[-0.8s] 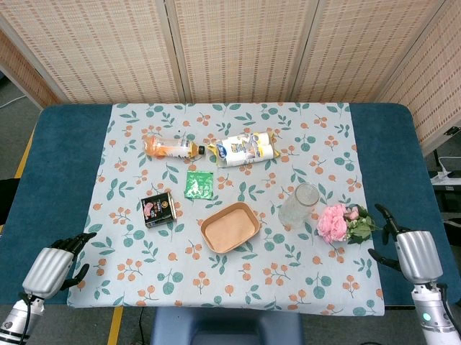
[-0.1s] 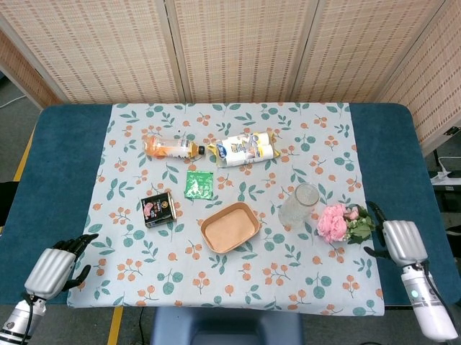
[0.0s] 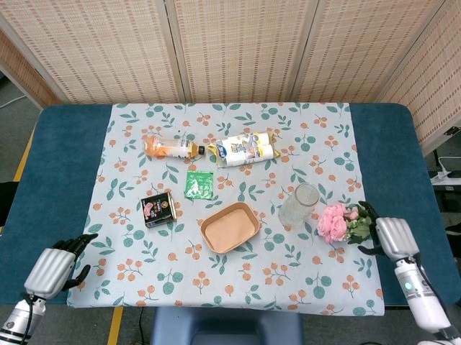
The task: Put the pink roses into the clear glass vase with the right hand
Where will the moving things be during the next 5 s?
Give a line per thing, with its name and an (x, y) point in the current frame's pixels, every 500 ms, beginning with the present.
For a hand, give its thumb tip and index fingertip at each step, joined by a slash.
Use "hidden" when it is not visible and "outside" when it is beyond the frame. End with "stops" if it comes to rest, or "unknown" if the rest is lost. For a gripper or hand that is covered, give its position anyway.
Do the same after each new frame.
pink rose bouquet: (346, 224) (344, 224) (339, 231) (335, 244) (322, 226) (308, 206) (298, 198) (291, 202) (287, 196) (290, 189) (293, 189)
right robot hand: (358, 247)/(359, 201) (349, 243)/(349, 208) (345, 247)/(342, 213) (344, 257)/(334, 221) (349, 242)/(333, 198) (333, 224)/(322, 180) (322, 216)/(312, 173) (318, 219)/(304, 174) (313, 213)/(300, 169) (309, 209)/(301, 164) (309, 215)/(309, 162)

